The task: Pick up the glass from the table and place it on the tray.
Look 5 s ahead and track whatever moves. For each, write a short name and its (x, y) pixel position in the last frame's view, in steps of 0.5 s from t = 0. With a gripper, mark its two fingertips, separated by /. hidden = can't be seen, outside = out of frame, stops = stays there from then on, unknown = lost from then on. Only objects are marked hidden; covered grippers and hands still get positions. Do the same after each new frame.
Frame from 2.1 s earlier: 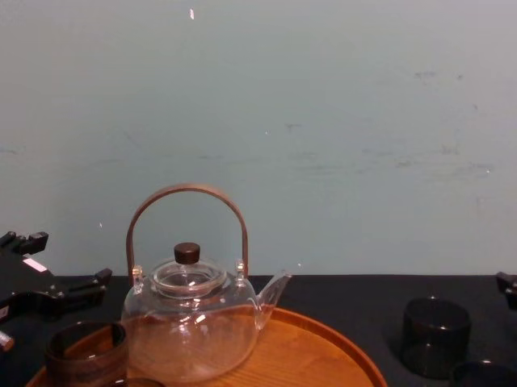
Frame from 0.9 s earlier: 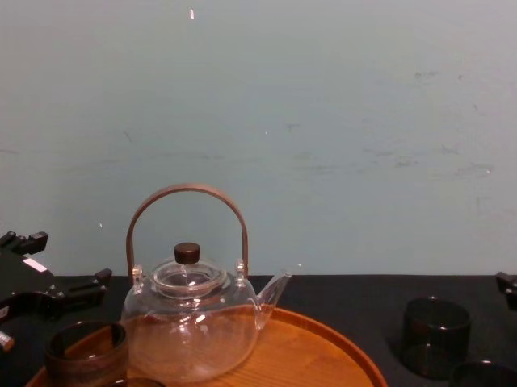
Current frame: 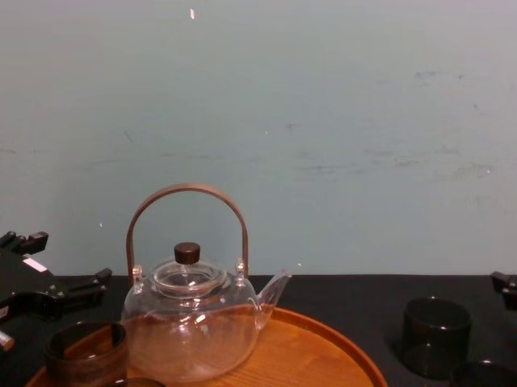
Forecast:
right gripper: (494, 280)/(515, 250) (494, 311)/(515, 279) (474, 369)/(515, 332) (474, 383)/(515, 347) (478, 385)/(515, 352) (479, 385)/(515, 353) (478, 367)/(515, 332) (478, 365)/(515, 330) (477, 377)/(515, 340) outside outside

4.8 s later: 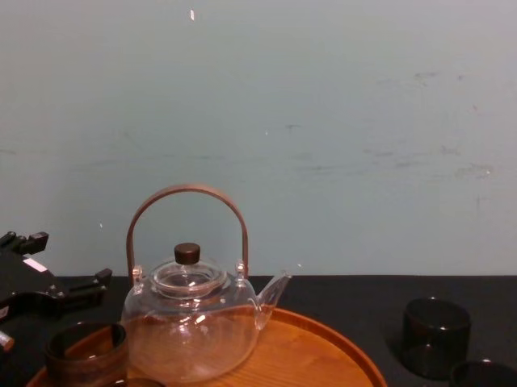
dark tinted glass: (485, 381) (485, 379) (483, 378) (482, 377) (481, 377) (475, 374) (413, 361) (359, 365) (310, 373) (261, 381) (252, 384)
right gripper: outside outside (454, 385)/(500, 375) (453, 385)/(496, 374) (452, 385)/(495, 374) (444, 385)/(488, 364) (375, 377)/(422, 334) (323, 378)/(368, 342) (279, 382)/(320, 360) (235, 385)/(271, 379) (220, 385)/(264, 383)

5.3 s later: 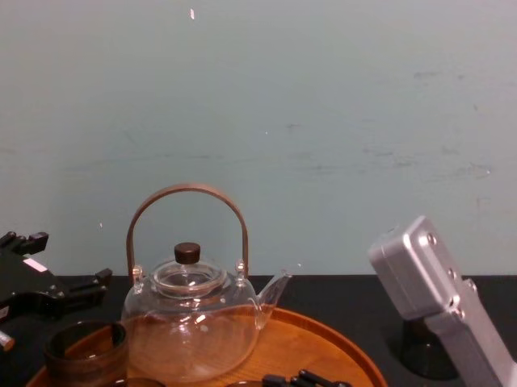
right gripper: (216, 385)/(265, 382) (222, 385)/(276, 337) (316, 368)/(372, 324) (409, 349)/(467, 311) (427, 342)/(484, 310) (425, 338)/(481, 312) (423, 334)/(476, 313) (417, 333)/(468, 313) (410, 333)/(459, 312) (409, 332)/(456, 311) (408, 327)/(455, 306)

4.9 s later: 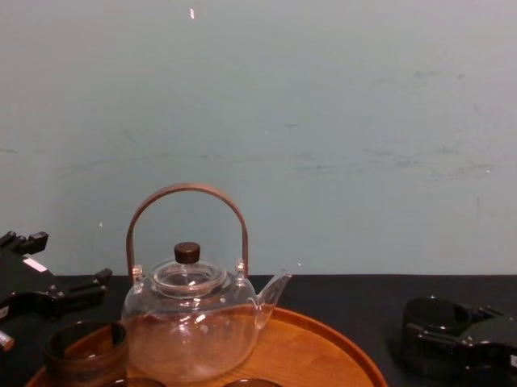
dark tinted glass: (436, 338) (430, 314) (382, 317) (334, 321) (305, 330) (304, 347) (302, 353) stops
right gripper: (410, 331)/(456, 311) (403, 308)/(452, 286) (356, 313)/(403, 288) (308, 319)/(355, 291) (279, 329)/(326, 298) (276, 346)/(324, 314) (276, 346)/(327, 313) (277, 336)/(329, 301) (293, 293)/(346, 258) (351, 258)/(407, 224) (434, 269)/(487, 235)

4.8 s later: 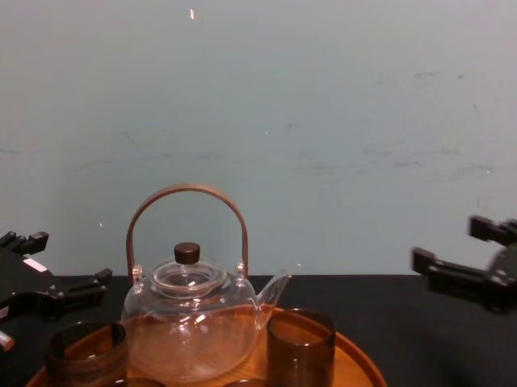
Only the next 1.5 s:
right gripper: (415, 259)/(473, 226) (462, 284)/(510, 250) (469, 287)/(515, 253) (467, 285)/(515, 252)

